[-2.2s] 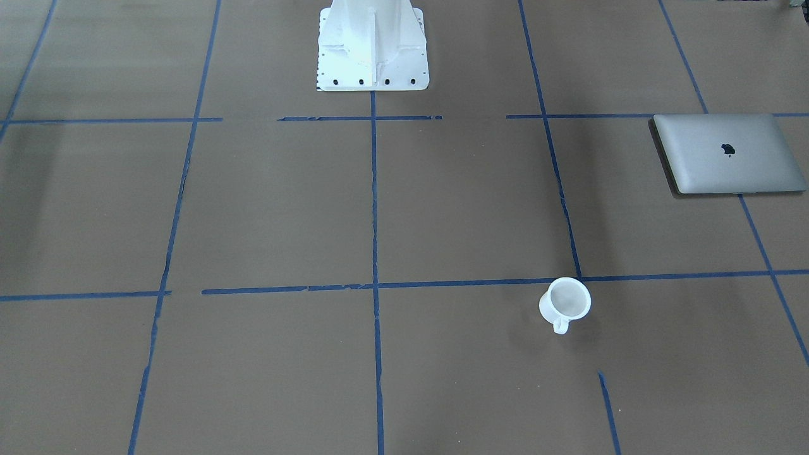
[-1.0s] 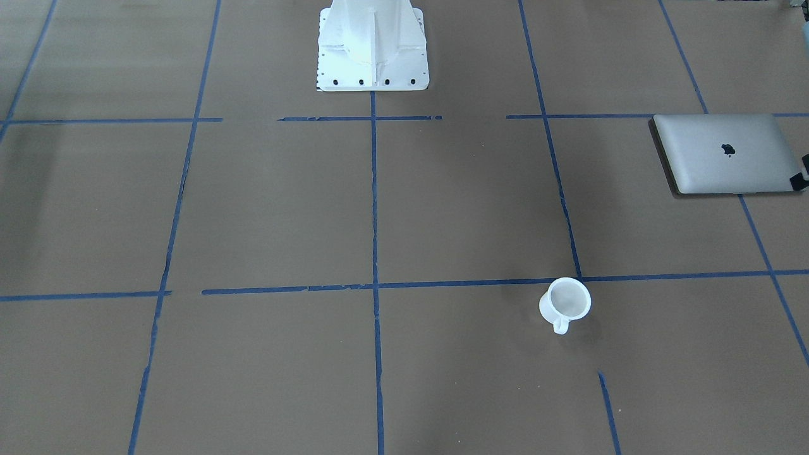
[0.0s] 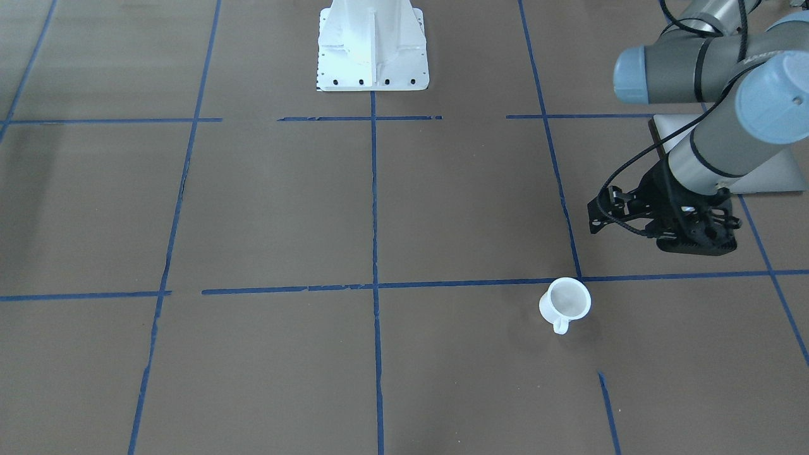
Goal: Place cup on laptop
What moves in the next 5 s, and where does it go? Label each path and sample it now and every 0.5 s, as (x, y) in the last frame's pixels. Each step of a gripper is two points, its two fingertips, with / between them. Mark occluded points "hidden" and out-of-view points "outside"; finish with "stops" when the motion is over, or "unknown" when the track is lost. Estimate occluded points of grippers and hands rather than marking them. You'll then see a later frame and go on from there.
white cup with handle: (565, 303) (565, 303) (565, 303) (565, 303) (565, 303) (576, 304) (593, 306) (652, 246) (712, 185) (744, 150) (746, 145)
robot's left gripper: (647, 233)/(595, 229) (614, 294)/(563, 289) (609, 334)/(559, 329) (592, 333)/(545, 328) (577, 329)/(538, 324) (562, 328)/(550, 327) (598, 340)/(589, 339) (688, 292)/(679, 291) (734, 212)/(726, 211) (757, 166)/(750, 166) (760, 165)/(754, 165)

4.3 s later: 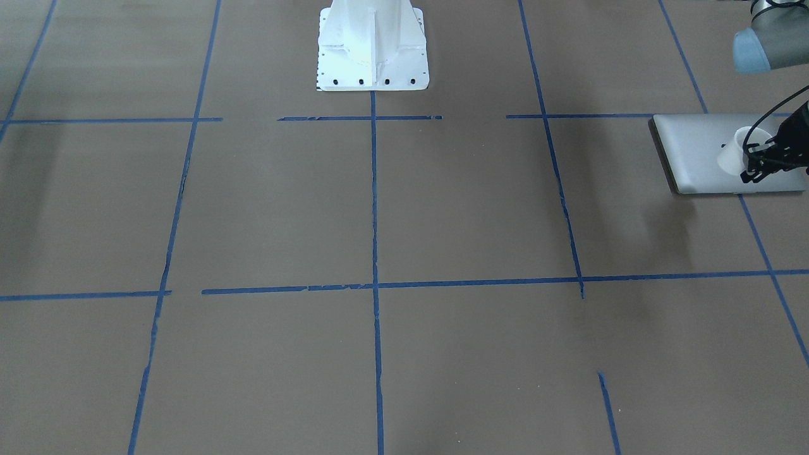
robot's left gripper: (751, 181)/(743, 181) (760, 164)/(753, 165) (760, 164)/(754, 165) (758, 165)/(752, 165) (762, 164)/(745, 166) (766, 166)/(731, 165) (790, 193)/(749, 187) outside outside outside outside

